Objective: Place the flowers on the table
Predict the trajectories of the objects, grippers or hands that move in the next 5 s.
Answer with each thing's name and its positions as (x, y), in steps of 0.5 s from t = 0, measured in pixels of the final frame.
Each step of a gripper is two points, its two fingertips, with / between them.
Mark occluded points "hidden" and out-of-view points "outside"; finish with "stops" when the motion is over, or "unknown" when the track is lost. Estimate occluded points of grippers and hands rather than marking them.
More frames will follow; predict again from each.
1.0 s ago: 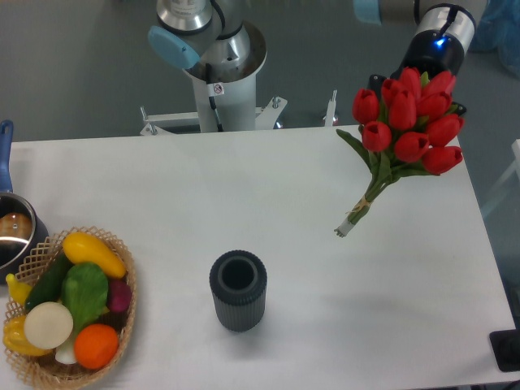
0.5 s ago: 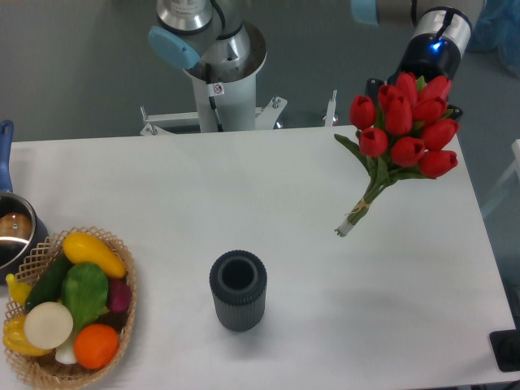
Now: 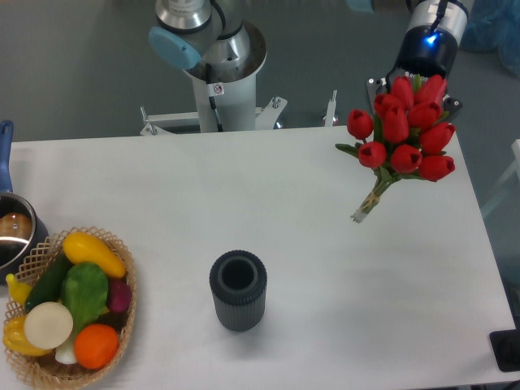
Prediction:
red tulip bouquet: (399, 143) (401, 146) (409, 168) (393, 202) (373, 221) (357, 232) (348, 237) stops
gripper: (402, 158)/(382, 152) (411, 156)/(391, 153) (417, 164)/(400, 163) (394, 203)/(379, 200) (382, 215)/(368, 212) (369, 227)/(356, 223) (358, 236)/(346, 231) (380, 239)/(341, 225) (427, 208)/(380, 200) (479, 157)/(425, 154) (484, 101)/(433, 93)

